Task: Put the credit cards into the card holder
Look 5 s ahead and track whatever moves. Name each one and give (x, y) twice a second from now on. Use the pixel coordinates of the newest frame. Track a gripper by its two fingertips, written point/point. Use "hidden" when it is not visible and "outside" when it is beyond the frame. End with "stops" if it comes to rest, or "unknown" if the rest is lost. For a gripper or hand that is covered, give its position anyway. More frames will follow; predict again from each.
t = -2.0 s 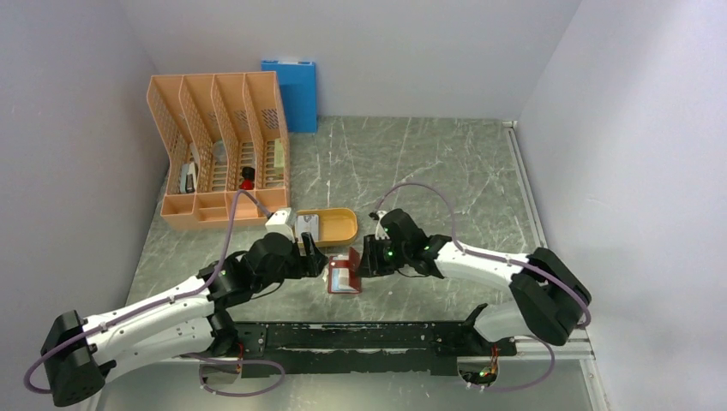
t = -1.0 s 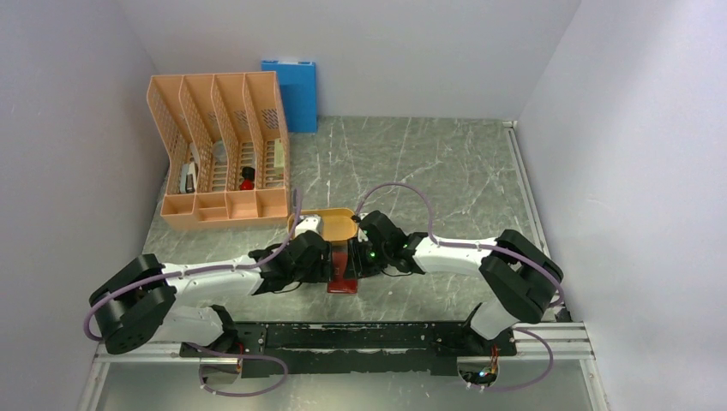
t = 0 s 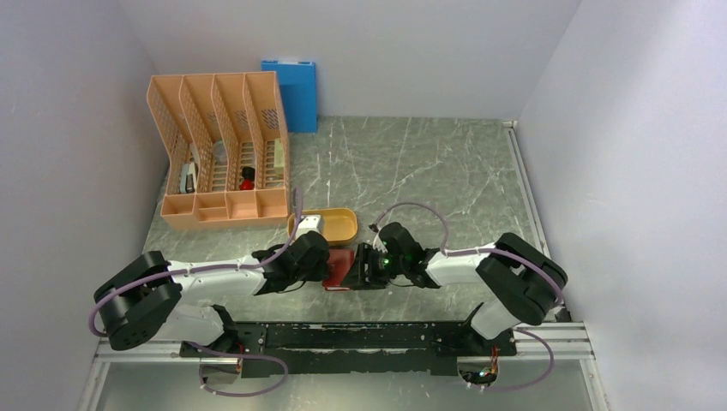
red card holder: (340, 270) (340, 269) (340, 245) (341, 172) (356, 175) (365, 181) (356, 185) (335, 188) (312, 208) (326, 248) (332, 252)
robot's left gripper: (325, 268)/(327, 268) (327, 267)/(329, 267) (319, 262)/(330, 261) (287, 170)/(316, 166) (316, 180)/(344, 177) (326, 191)/(352, 185) (345, 190)/(355, 186) (326, 182)/(328, 182) (304, 219)/(305, 222) (312, 250)/(312, 253) (320, 253)/(320, 256)
robot's right gripper: (341, 283)/(353, 286) (338, 279)/(346, 283) (346, 275)/(347, 275) (357, 191)/(359, 190) (372, 183)/(373, 182) (381, 182)/(382, 181) (375, 185)/(376, 184) (333, 212)/(358, 183) (348, 235)/(361, 192) (355, 274)/(345, 230) (341, 257)/(336, 243)

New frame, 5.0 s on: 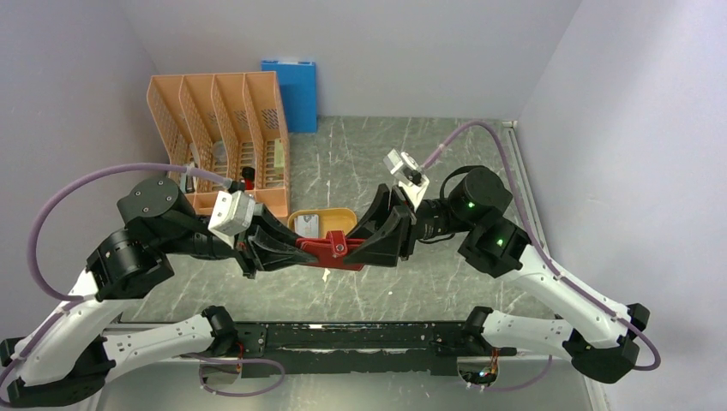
red card holder: (333, 252) (337, 232) (347, 196) (348, 196) (348, 196) (350, 200) (348, 205) (347, 210) (346, 212) (346, 208) (347, 201)
robot's left gripper: (320, 253)/(320, 256) (318, 210)/(326, 252) (340, 194)/(343, 226) (354, 191)/(354, 207) (348, 195)/(348, 196) (353, 213)/(354, 214) (351, 219)/(352, 220) (348, 221)/(349, 223) (347, 223)/(348, 225) (346, 224)/(347, 225) (350, 205)/(351, 207)
robot's right gripper: (341, 256)/(337, 245) (351, 230)/(351, 227) (362, 195)/(361, 193) (358, 189)/(358, 187) (364, 197)/(369, 189) (392, 195)/(403, 187) (384, 196)/(395, 191) (385, 197)/(392, 192) (385, 198)/(388, 195) (384, 199)/(384, 199) (373, 198)/(373, 197)

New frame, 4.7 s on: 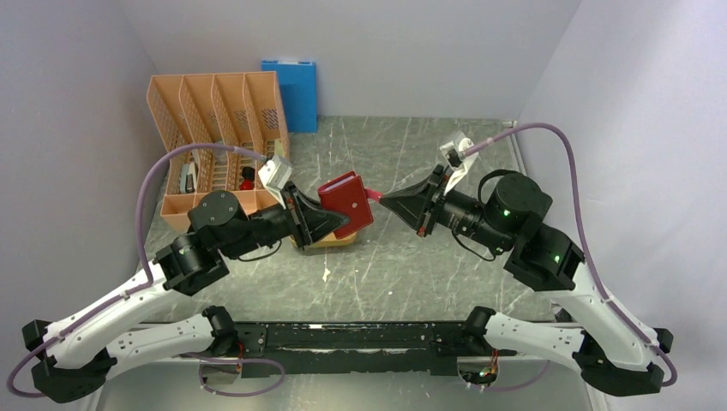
red card holder: (345, 204) (349, 198) (351, 194) (350, 195) (350, 195) (350, 195) (352, 196) (352, 196) (364, 229) (378, 269) (376, 281)
robot's left gripper: (346, 214)/(347, 215) (352, 205)/(353, 206) (353, 205)/(354, 206) (351, 206)/(352, 207) (351, 206)/(352, 207) (351, 206)/(353, 207) (355, 209)/(356, 210) (356, 210)/(357, 211) (355, 215)/(356, 216) (376, 281)/(377, 282) (361, 278)/(380, 287)
robot's right gripper: (382, 197)/(382, 196) (370, 199)/(370, 199) (368, 192)/(368, 192) (362, 193)/(362, 193) (359, 194)/(359, 194) (357, 195)/(357, 195) (358, 196)/(359, 195) (357, 196)/(357, 195) (350, 206)/(367, 192) (398, 209)/(430, 192) (393, 206)/(429, 201)

